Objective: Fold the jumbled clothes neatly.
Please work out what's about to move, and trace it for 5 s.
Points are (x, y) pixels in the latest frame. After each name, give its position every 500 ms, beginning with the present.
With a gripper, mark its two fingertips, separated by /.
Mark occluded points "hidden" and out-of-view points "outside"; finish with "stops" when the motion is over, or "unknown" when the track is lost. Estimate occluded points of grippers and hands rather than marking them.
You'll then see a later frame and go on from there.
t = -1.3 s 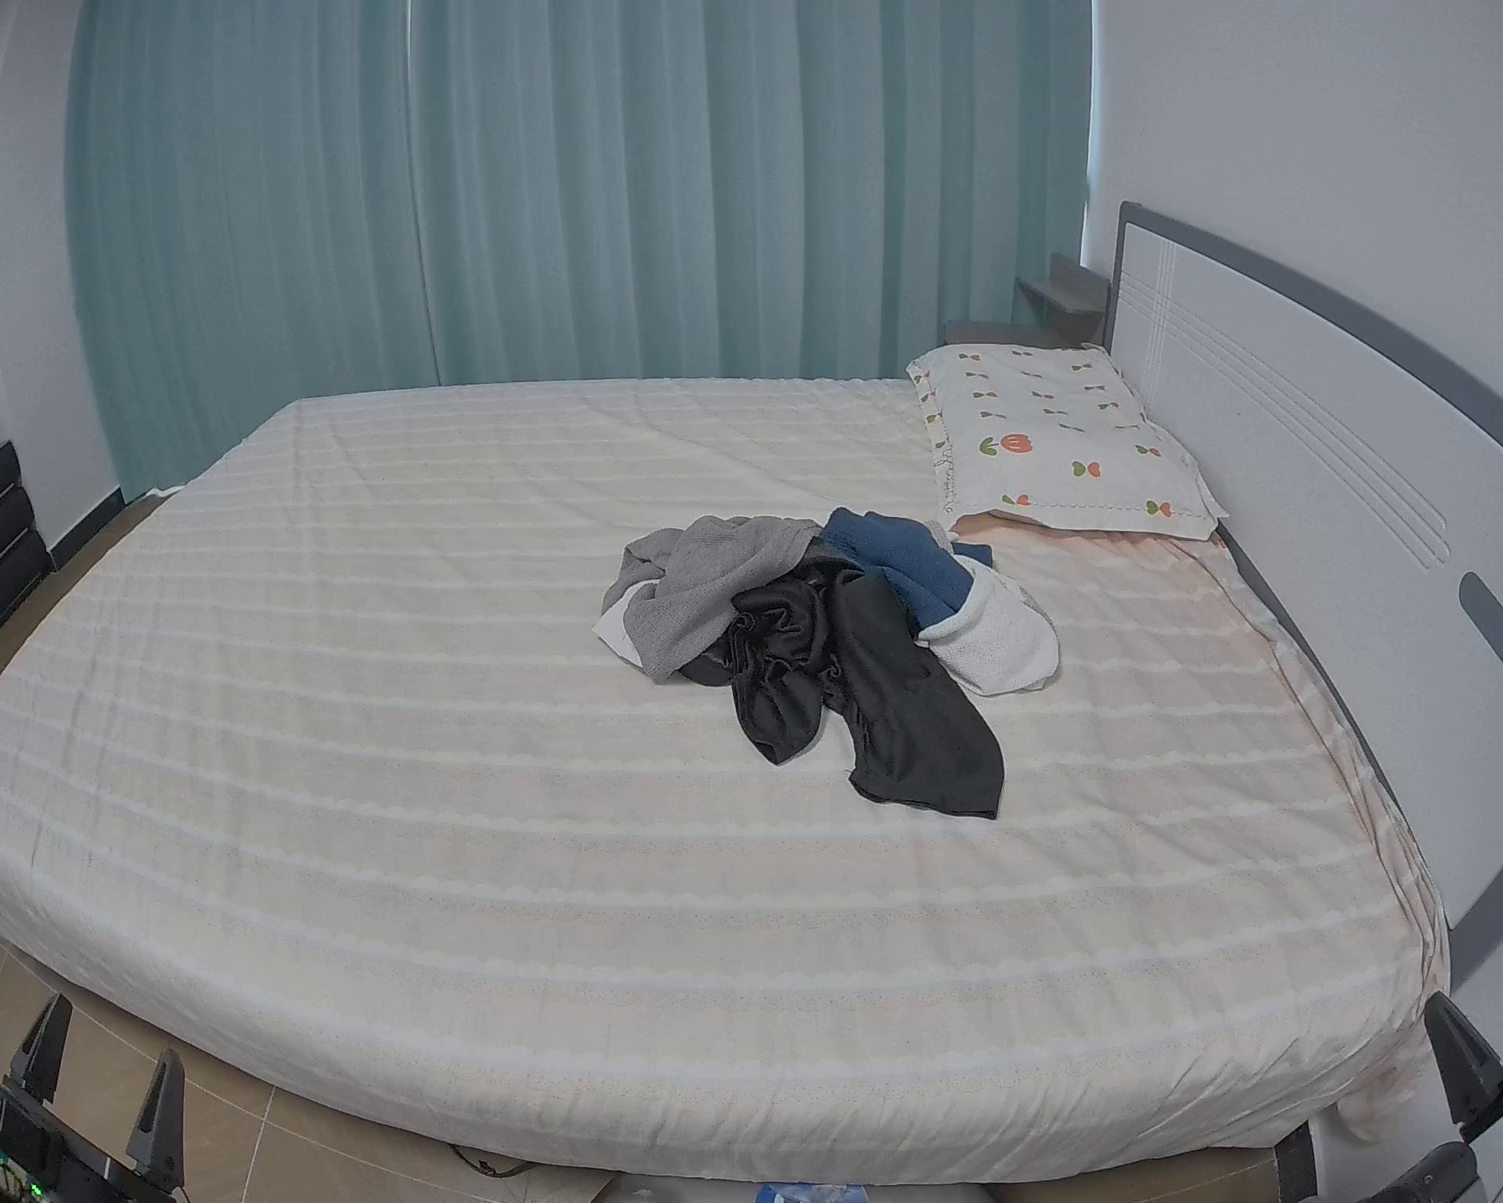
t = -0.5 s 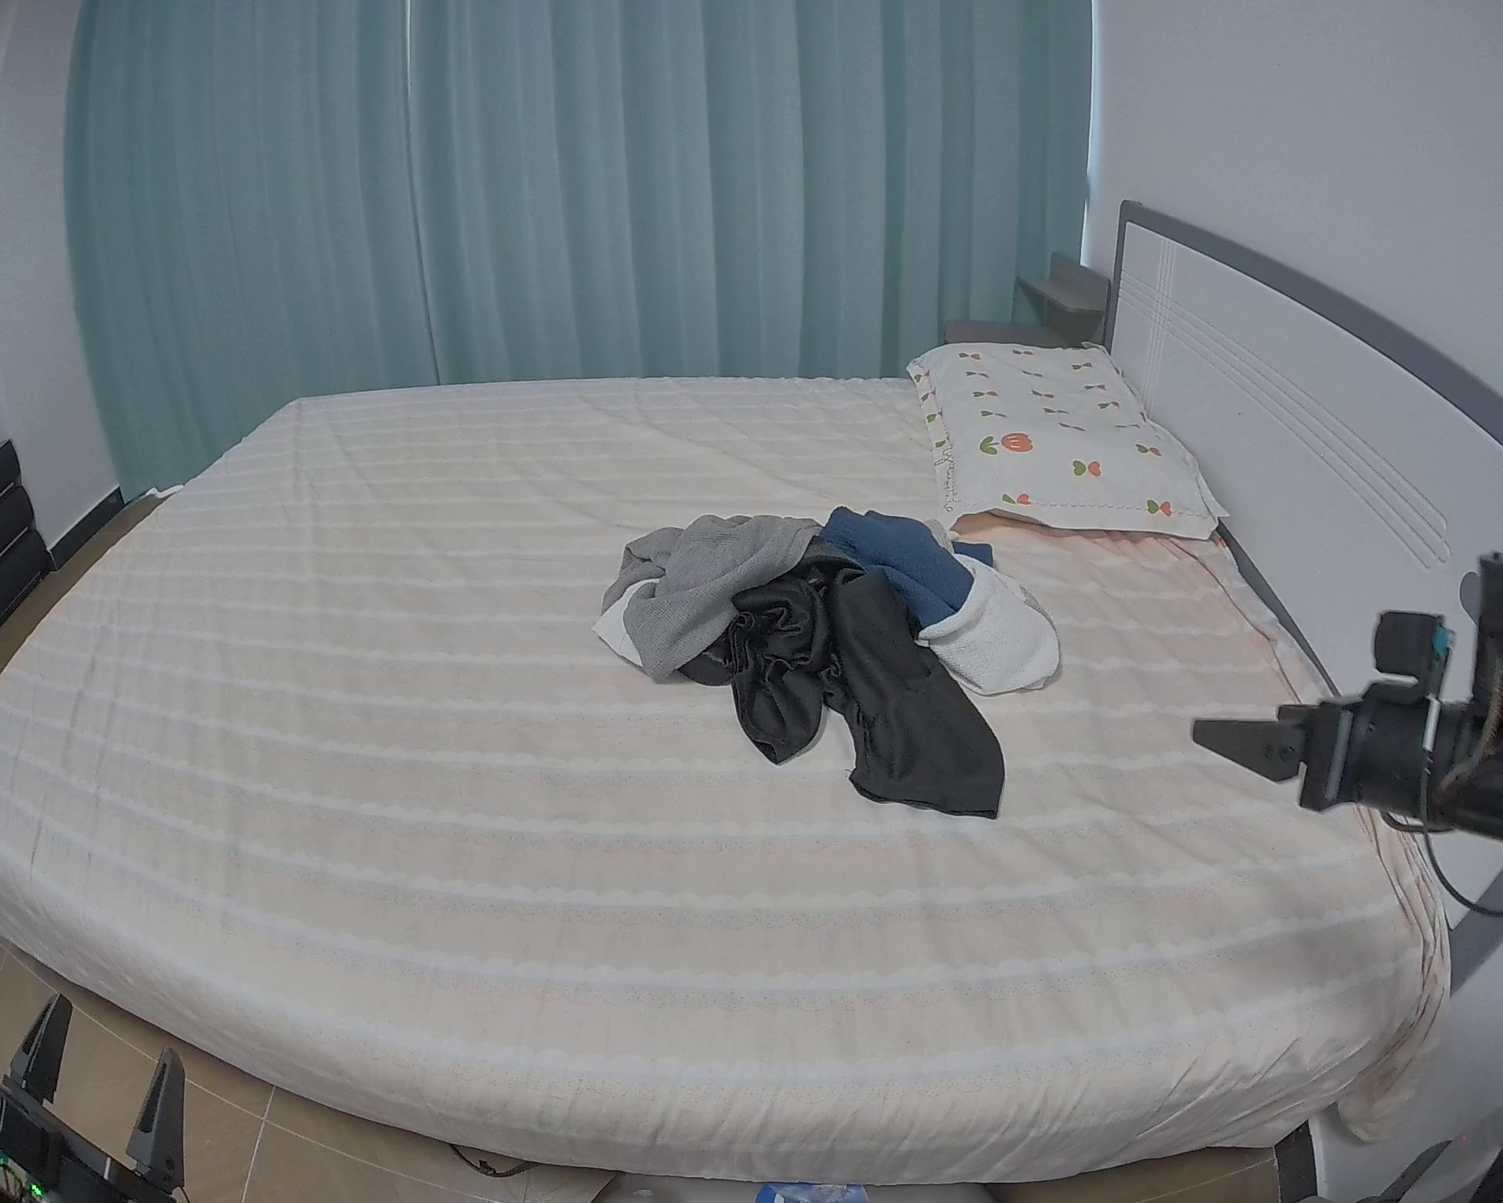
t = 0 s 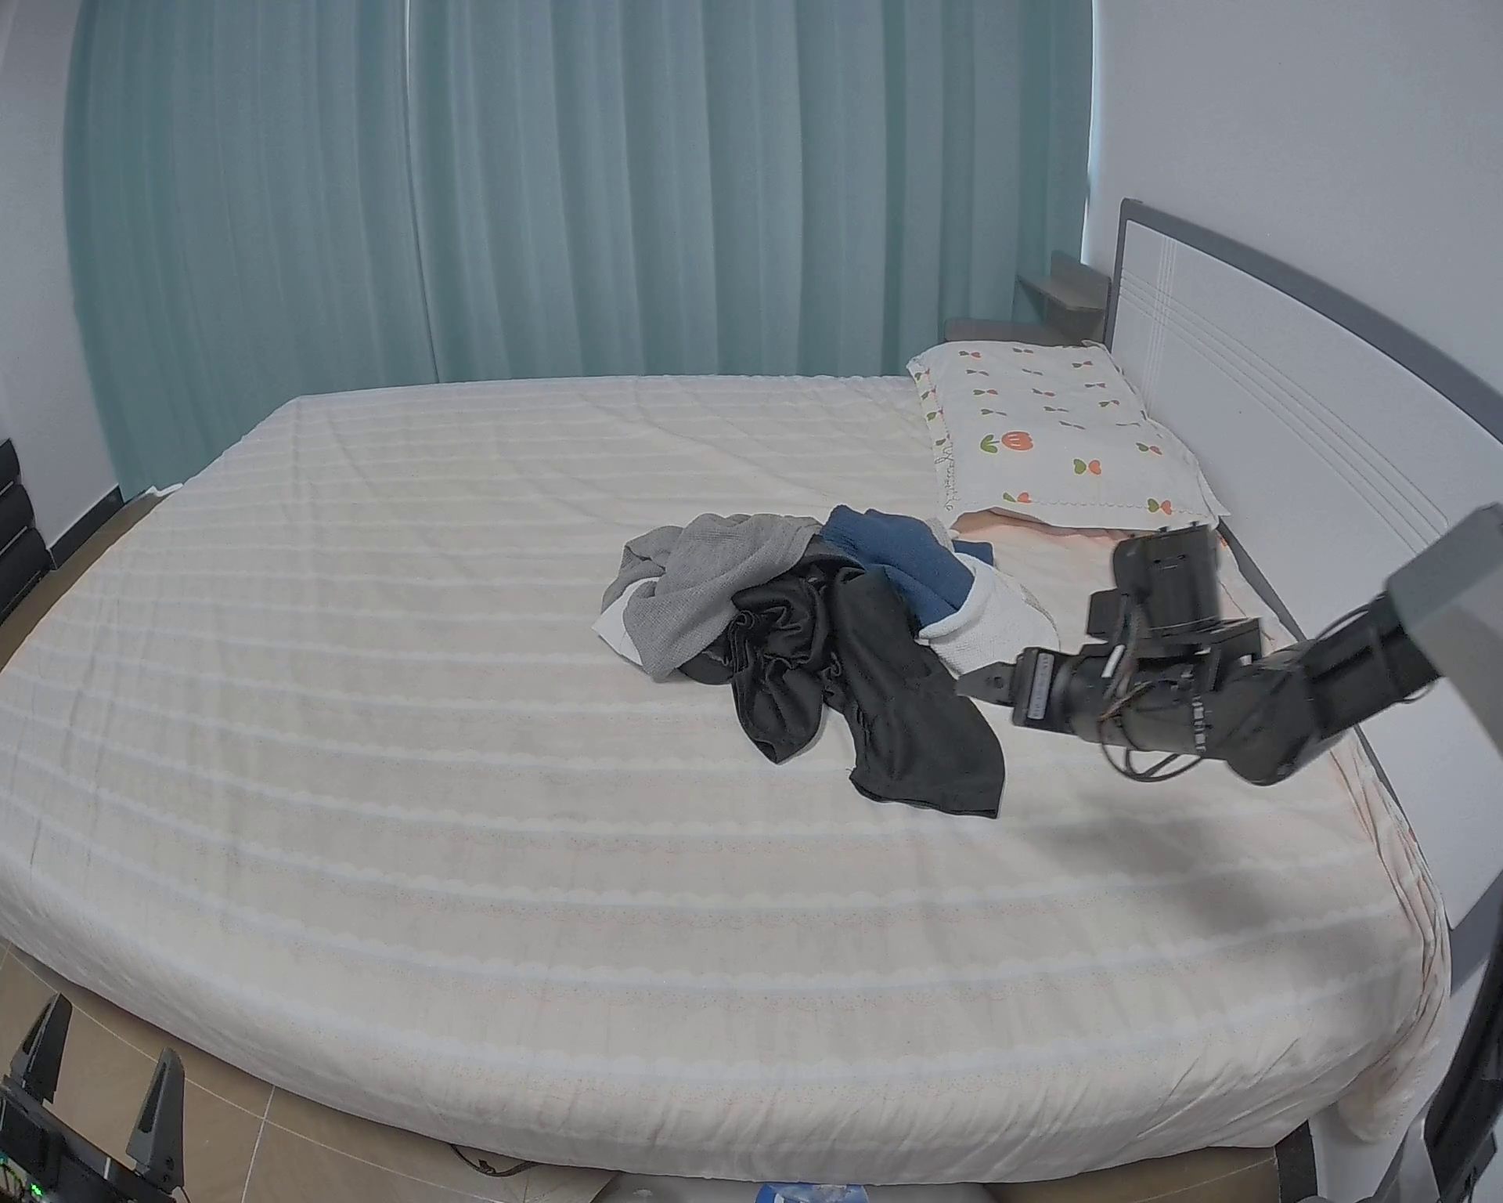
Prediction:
black T-shirt: (864, 688) (864, 688) (864, 688) (862, 687) (854, 686) (851, 697) (883, 724) (944, 745) (951, 754) (958, 759) (968, 749)
robot's left gripper: (68, 1001)/(172, 1053) (68, 1001)/(172, 1053) (68, 1001)/(172, 1053) (68, 1001)/(172, 1053) (68, 1001)/(172, 1053) (68, 1001)/(172, 1053) (71, 1000)/(177, 1057) (1, 866)/(86, 936) (193, 773)/(301, 827) (456, 769)/(579, 804) (674, 789)/(790, 811)
robot's right gripper: (966, 673)/(1062, 694) (882, 746)/(970, 772) (937, 735)/(1022, 764) (894, 747)/(979, 773) (911, 773)/(919, 775) (933, 808)/(940, 811) (1021, 706)/(1027, 711) (1102, 625)/(1105, 631) (1121, 624)/(1124, 630) (1137, 630)/(1140, 636) (1139, 595)/(1142, 601)

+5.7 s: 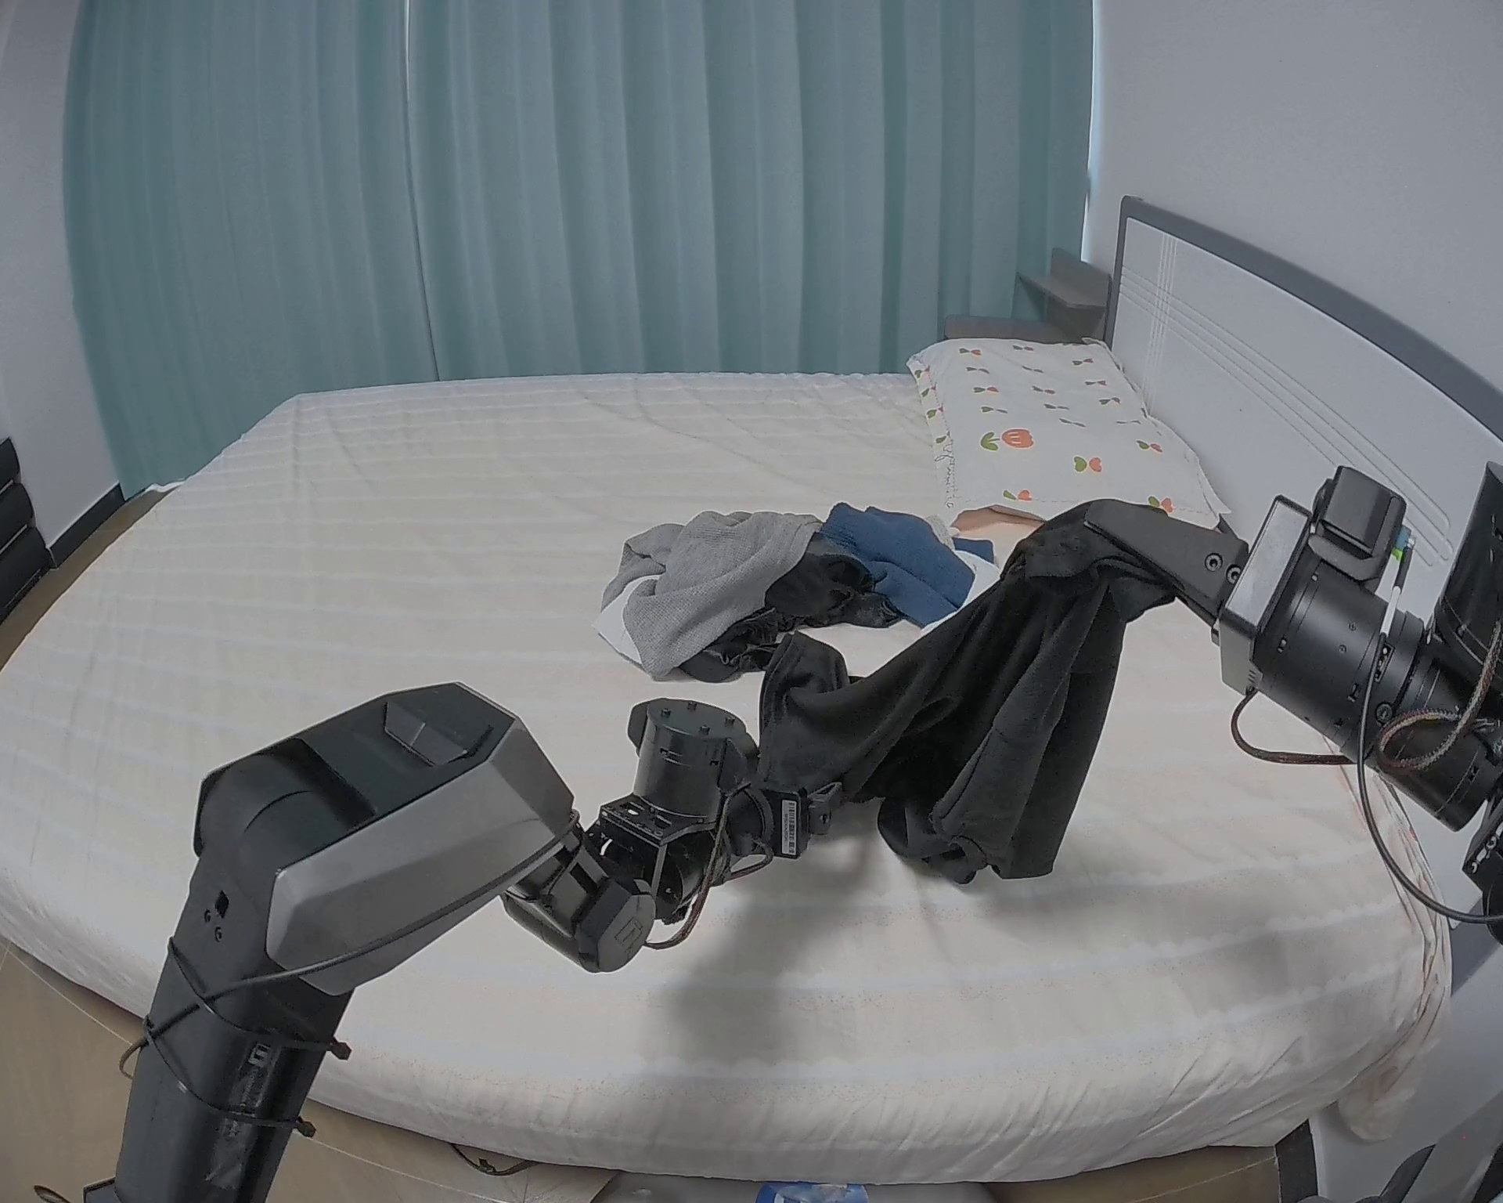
black T-shirt: (968, 714) (977, 712) (944, 738) (914, 713) (892, 711) (876, 724) (860, 738) (865, 734) (871, 730) (870, 724) (863, 716)
robot's left gripper: (723, 777)/(829, 788) (762, 766)/(768, 766) (701, 683)/(707, 681) (602, 562)/(608, 558) (585, 682)/(590, 677) (573, 695)/(578, 691) (547, 675)/(551, 670) (536, 669)/(540, 665) (503, 650)/(508, 646) (491, 639)/(495, 635) (482, 633)/(487, 628)
robot's right gripper: (1107, 493)/(1110, 501) (1129, 490)/(1132, 497) (1066, 523)/(1070, 530) (1084, 372)/(1088, 379) (1050, 580)/(1056, 586) (1031, 621)/(1037, 626) (1042, 602)/(1048, 607) (1047, 579)/(1053, 584) (1042, 568)/(1048, 573) (1049, 527)/(1055, 533) (1054, 501)/(1060, 507)

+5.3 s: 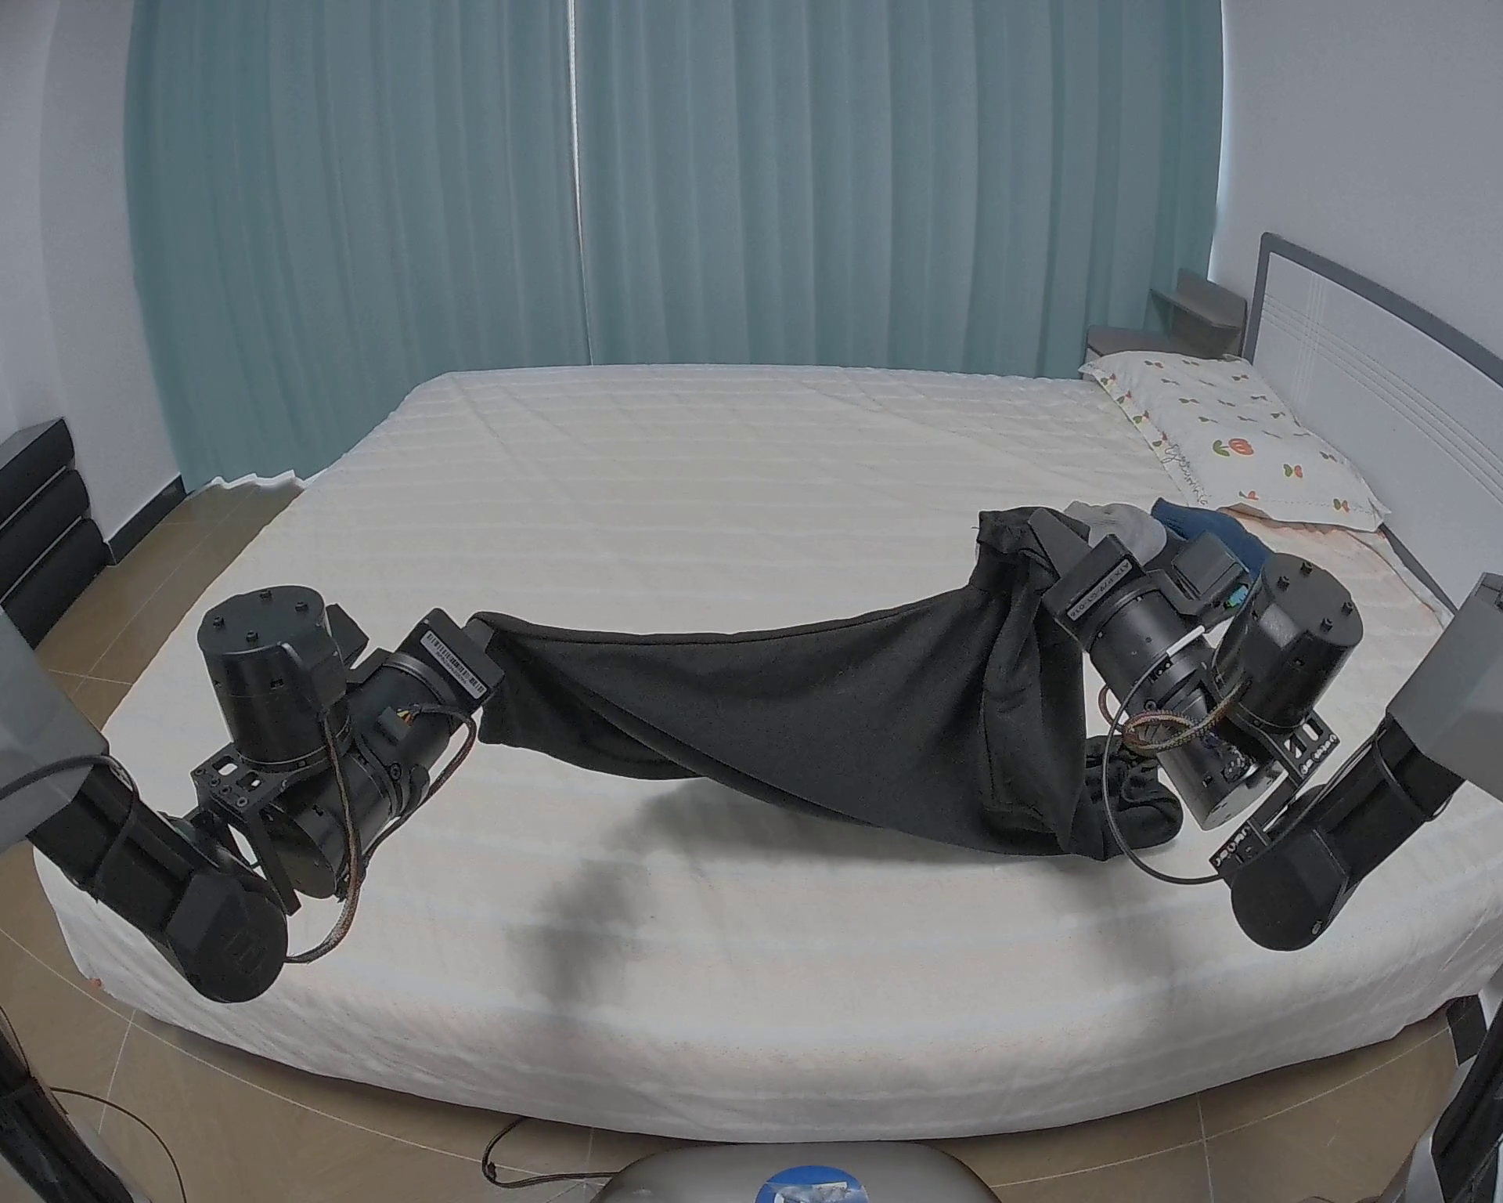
black T-shirt: (860, 712) (867, 726) (880, 721) (862, 659) (850, 657) (841, 674) (831, 785) (836, 869) (832, 888) (829, 902) (829, 905)
robot's left gripper: (480, 633)/(485, 628) (491, 646)/(496, 641) (516, 691)/(521, 687) (463, 655)/(468, 651) (382, 429)/(388, 422) (455, 460)/(461, 455) (534, 544)/(539, 540) (588, 621)/(592, 618) (543, 693)/(613, 633) (524, 745)/(596, 691) (517, 722)/(578, 649)
robot's right gripper: (1048, 508)/(1053, 514) (1030, 528)/(1035, 533) (1098, 545)/(1102, 551) (1227, 438)/(1231, 446) (1345, 79)/(1348, 91) (1187, 210)/(1193, 219) (1066, 360)/(1072, 367) (1013, 527)/(1019, 532) (992, 597)/(1061, 646) (1028, 630)/(1095, 678) (1018, 638)/(1088, 685)

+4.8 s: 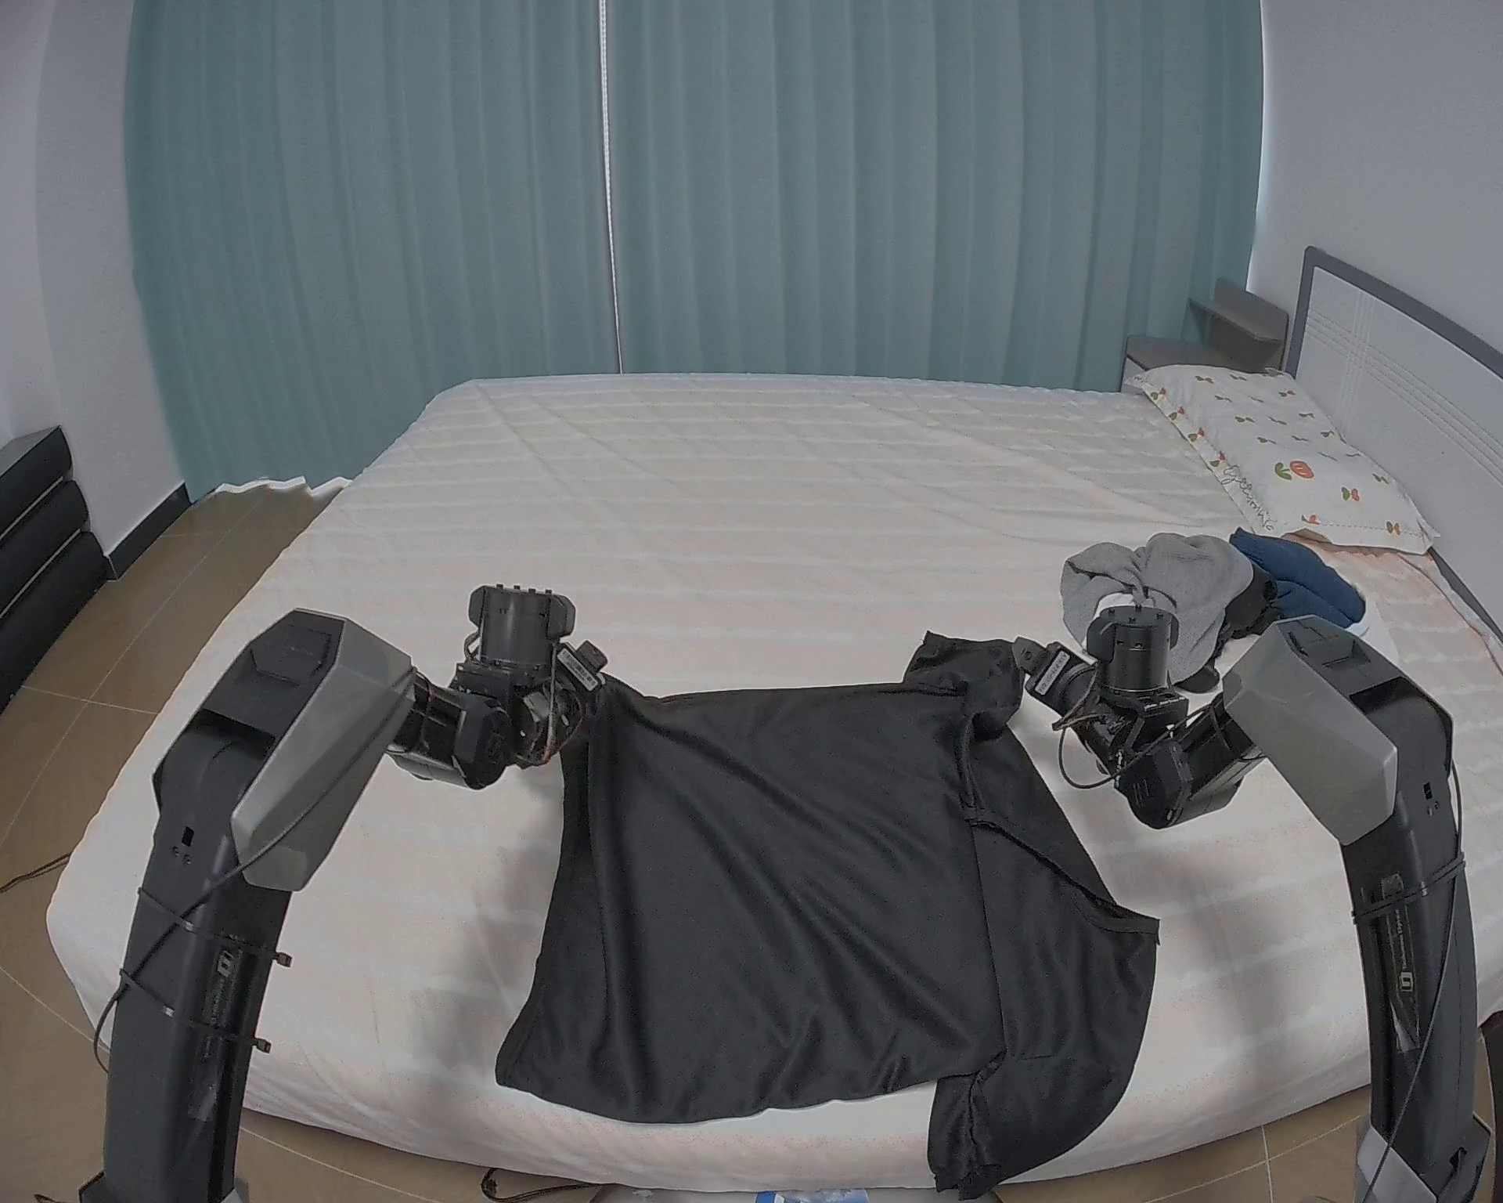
black T-shirt: (829, 905) (829, 905) (829, 905) (830, 904) (833, 901) (841, 896) (841, 898) (840, 893) (838, 870) (834, 838) (834, 832)
robot's left gripper: (528, 727)/(592, 661) (487, 767)/(550, 690) (499, 821)/(547, 727) (490, 853)/(536, 760) (489, 858)/(533, 766) (488, 860)/(533, 768) (488, 861)/(533, 769) (491, 852)/(534, 760) (503, 865)/(560, 781) (499, 959)/(574, 891) (523, 967)/(587, 922)
robot's right gripper: (1025, 635)/(1093, 682) (985, 667)/(1062, 705) (917, 708)/(1008, 728) (947, 727)/(1015, 740) (1074, 690)/(1079, 691) (1107, 680)/(1113, 683) (1080, 666)/(1144, 712) (1095, 738)/(1158, 785) (1124, 804)/(1176, 858) (1126, 825)/(1176, 882) (1125, 829)/(1176, 885)

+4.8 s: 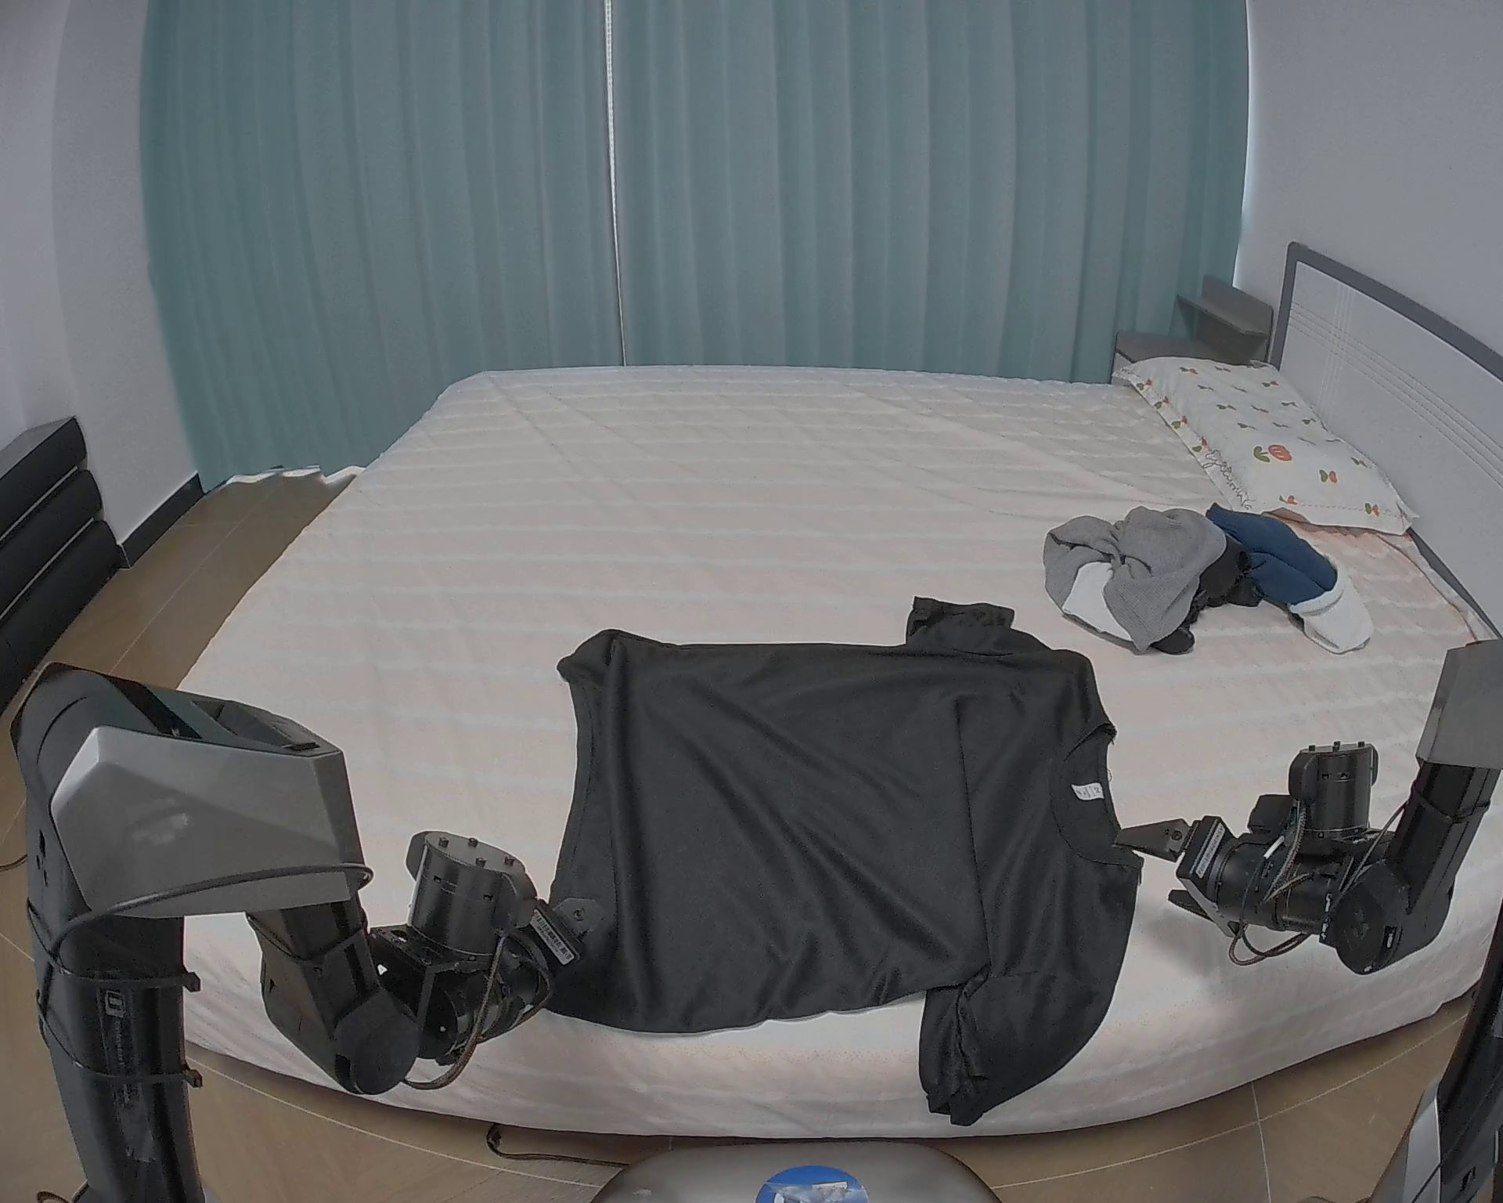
black T-shirt: (834, 832) (834, 832) (831, 827) (835, 828) (838, 829) (840, 834) (842, 839) (842, 848) (844, 888) (845, 912) (845, 912)
robot's left gripper: (510, 973)/(591, 911) (541, 959)/(546, 957) (446, 937)/(451, 935) (417, 928)/(422, 926) (415, 943)/(420, 941) (424, 984)/(429, 983) (399, 993)/(490, 964) (421, 942)/(506, 890) (429, 911)/(502, 844) (430, 827)/(496, 753) (473, 714)/(530, 642)
robot's right gripper: (1125, 828)/(1175, 884) (1123, 838)/(1175, 892) (1083, 879)/(1143, 925) (1084, 891)/(1136, 914) (1165, 900)/(1168, 901) (1199, 877)/(1202, 878) (1146, 874)/(1197, 898) (1161, 793)/(1195, 863) (1154, 775)/(1181, 850) stops

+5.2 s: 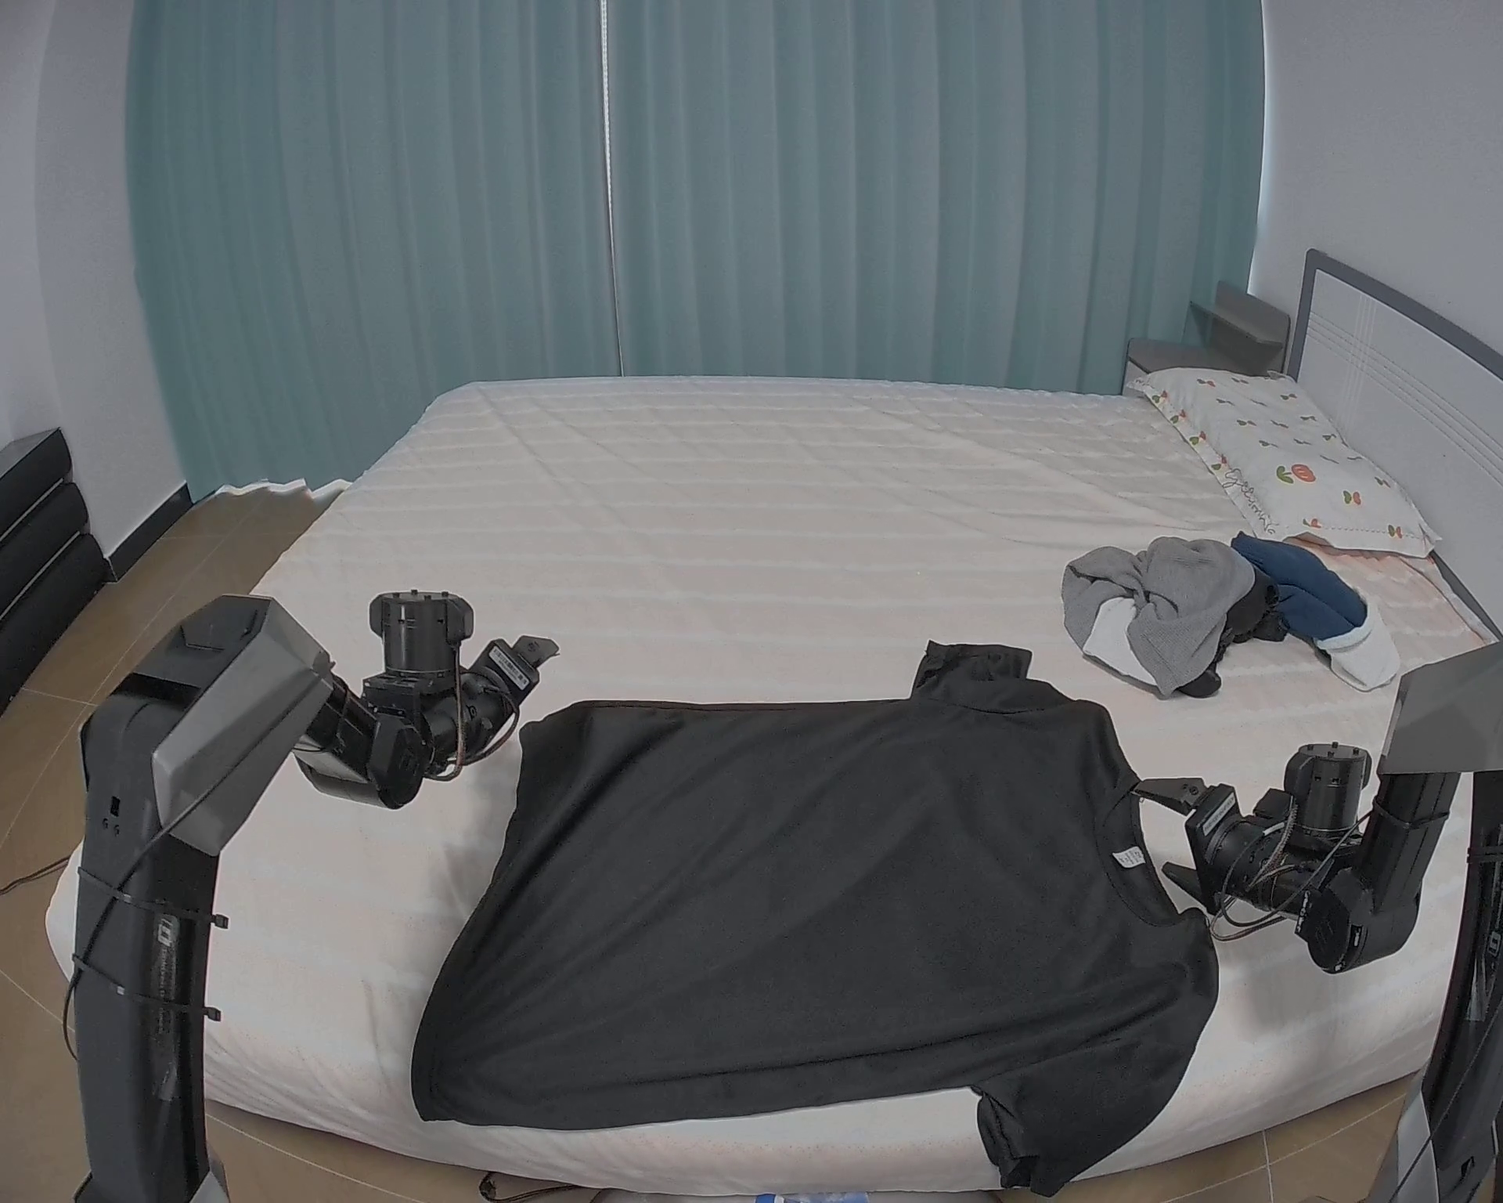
robot's left gripper: (492, 719)/(548, 651) (509, 758)/(564, 695) (528, 711)/(531, 708) (495, 676)/(498, 673) (482, 669)/(485, 666) (460, 704)/(505, 646) (455, 738)/(496, 665) stops
robot's right gripper: (1145, 780)/(1170, 857) (1144, 779)/(1168, 856) (1144, 780)/(1168, 857) (1144, 783)/(1169, 860) (1144, 783)/(1168, 860) (1143, 782)/(1168, 859) (1122, 725)/(1157, 795) (1038, 655)/(1099, 704) (1012, 666)/(1079, 705) (1052, 683)/(1056, 685) (1072, 639)/(1075, 642)

